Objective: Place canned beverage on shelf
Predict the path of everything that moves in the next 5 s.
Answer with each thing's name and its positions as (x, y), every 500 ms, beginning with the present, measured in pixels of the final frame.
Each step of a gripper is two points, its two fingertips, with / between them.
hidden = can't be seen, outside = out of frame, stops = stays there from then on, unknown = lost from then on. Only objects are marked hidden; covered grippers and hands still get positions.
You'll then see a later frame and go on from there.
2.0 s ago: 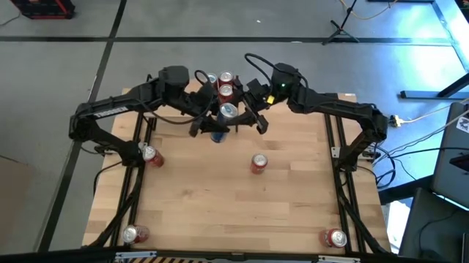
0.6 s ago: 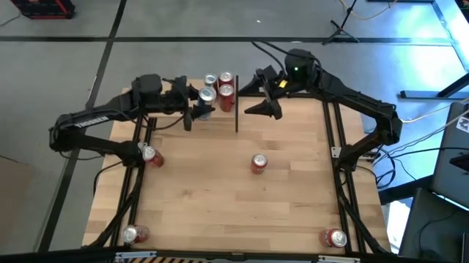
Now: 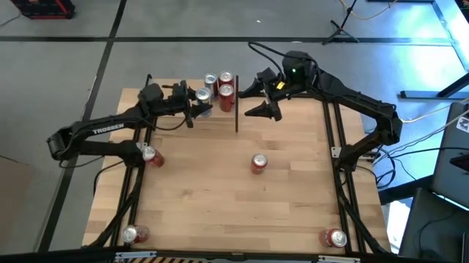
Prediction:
robot's left gripper: (210, 95)/(212, 104) (214, 94)/(217, 102) (215, 93)/(218, 100) (215, 92)/(219, 101) (212, 87)/(215, 98) (201, 77)/(204, 89) (202, 98)/(203, 112) (221, 128)/(225, 141) (244, 144)/(247, 158) (247, 142)/(253, 160) (256, 146)/(263, 163)
robot's right gripper: (245, 113)/(240, 97) (244, 111)/(241, 96) (244, 111)/(241, 96) (244, 112)/(241, 96) (244, 112)/(241, 96) (244, 112)/(241, 96) (254, 137)/(250, 121) (282, 162)/(275, 143) (297, 175)/(293, 158) (295, 172)/(292, 153) (293, 168)/(292, 149)

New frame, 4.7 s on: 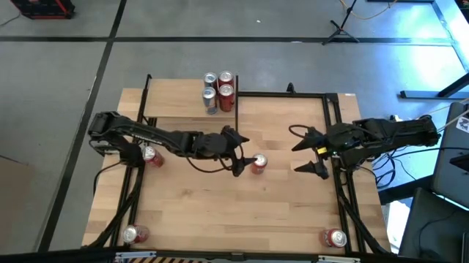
red soda can: (259, 164) (259, 164) (259, 164) (258, 163) (253, 159) (212, 129) (188, 101) (189, 90) (195, 89) stops
robot's left gripper: (250, 140)/(257, 158) (259, 148)/(266, 165) (259, 150)/(266, 167) (259, 154)/(265, 168) (255, 151)/(260, 163) (212, 118)/(217, 130) (187, 91)/(192, 103) (191, 82)/(194, 91) (196, 80)/(198, 89) stops
robot's right gripper: (294, 170)/(292, 151) (293, 168)/(292, 149) (294, 168)/(293, 149) (294, 168)/(293, 149) (294, 167)/(293, 149) (287, 152)/(291, 132) (282, 124)/(291, 108) (277, 123)/(286, 108) stops

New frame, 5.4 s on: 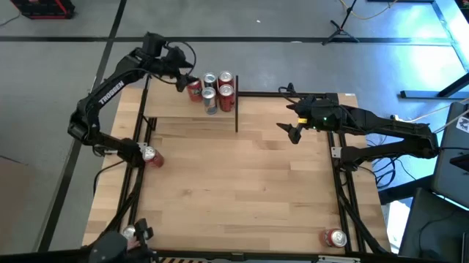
red soda can: (334, 238) (334, 238) (334, 238) (334, 238) (334, 238) (334, 238) (330, 234) (326, 229) (307, 214) (263, 181) (235, 164)
robot's left gripper: (194, 67)/(199, 79) (202, 62)/(204, 77) (220, 106)/(219, 124) (230, 149)/(230, 168) (233, 158)/(234, 177) (233, 158)/(234, 177) (233, 158)/(234, 177) (234, 158)/(234, 177) (222, 162)/(219, 181) (186, 155)/(180, 174) (177, 155)/(171, 173)
robot's right gripper: (277, 123)/(287, 107) (281, 143)/(282, 125) (300, 180)/(293, 160) (326, 220)/(315, 199) (350, 245)/(344, 223) (344, 243)/(343, 220) (339, 247)/(337, 224) (337, 246)/(334, 227) (318, 224)/(312, 210) (269, 179)/(267, 166) (241, 167)/(238, 155)

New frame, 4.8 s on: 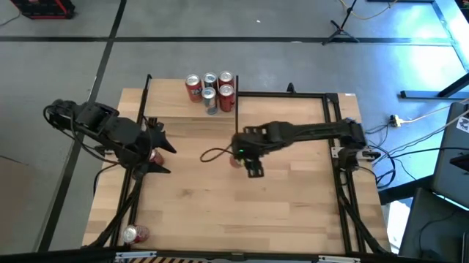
red soda can: (237, 158) (232, 174) (231, 175) (231, 175) (232, 175) (232, 175) (232, 175) (232, 175) (233, 175) (218, 152) (191, 110)
robot's left gripper: (177, 154)/(171, 172) (179, 157)/(174, 175) (181, 158)/(175, 175) (181, 156)/(176, 173) (187, 154)/(185, 172) (215, 159)/(215, 177) (231, 162)/(233, 177) (233, 166)/(235, 181) (232, 167)/(235, 179) (217, 143)/(222, 155) (183, 106)/(193, 114)
robot's right gripper: (246, 164)/(245, 151) (240, 176)/(237, 164) (237, 179)/(233, 164) (238, 177)/(235, 161) (253, 176)/(251, 162) (275, 182)/(277, 169) (289, 199)/(291, 186) (293, 203)/(294, 189) (293, 199)/(295, 185) (296, 182)/(298, 169) (289, 162)/(293, 150)

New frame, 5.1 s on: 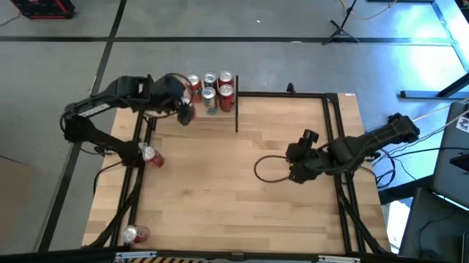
red soda can: (186, 102) (192, 99) (197, 102) stops
red soda can: (152, 156) (152, 156) (152, 156) (152, 156) (152, 156) (152, 156) (152, 156) (152, 156) (158, 157) (165, 158) (171, 159)
robot's left gripper: (181, 100)/(191, 109) (188, 91)/(197, 98) (192, 94)/(201, 100) (190, 93)/(201, 101) (183, 85)/(195, 96) (162, 111)/(175, 121) (154, 136)/(165, 147) (147, 146)/(156, 159) (145, 147)/(153, 161) (148, 151)/(152, 161) (170, 154)/(169, 166)
robot's right gripper: (287, 160)/(291, 147) (283, 156)/(288, 144) (283, 156)/(288, 143) (283, 156)/(288, 144) (282, 157)/(287, 145) (281, 160)/(285, 147) (278, 161)/(282, 148) (278, 162)/(281, 149) stops

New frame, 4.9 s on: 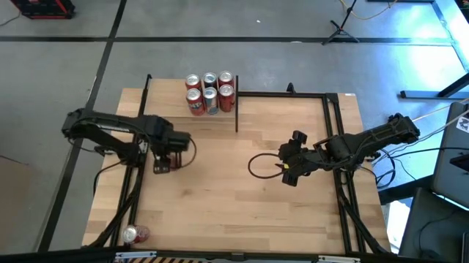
red soda can: (171, 159) hidden hidden hidden hidden (197, 195) stops
robot's left gripper: (165, 151)/(165, 163) (189, 175)/(181, 186) (196, 189)/(185, 198) (200, 188)/(188, 201) (199, 180)/(194, 200) (183, 199)/(194, 215) (180, 200)/(192, 211) (179, 194)/(192, 203) (171, 188)/(186, 197) (173, 198)/(186, 208) (176, 192)/(190, 201)
robot's right gripper: (275, 164)/(279, 151) (277, 168)/(280, 155) (277, 169)/(279, 156) (275, 171)/(277, 158) (275, 172)/(276, 159) (246, 174)/(248, 161) (219, 181)/(222, 169) (202, 187)/(206, 175) (204, 199)/(205, 187) (203, 178)/(207, 166) (199, 186)/(201, 174)

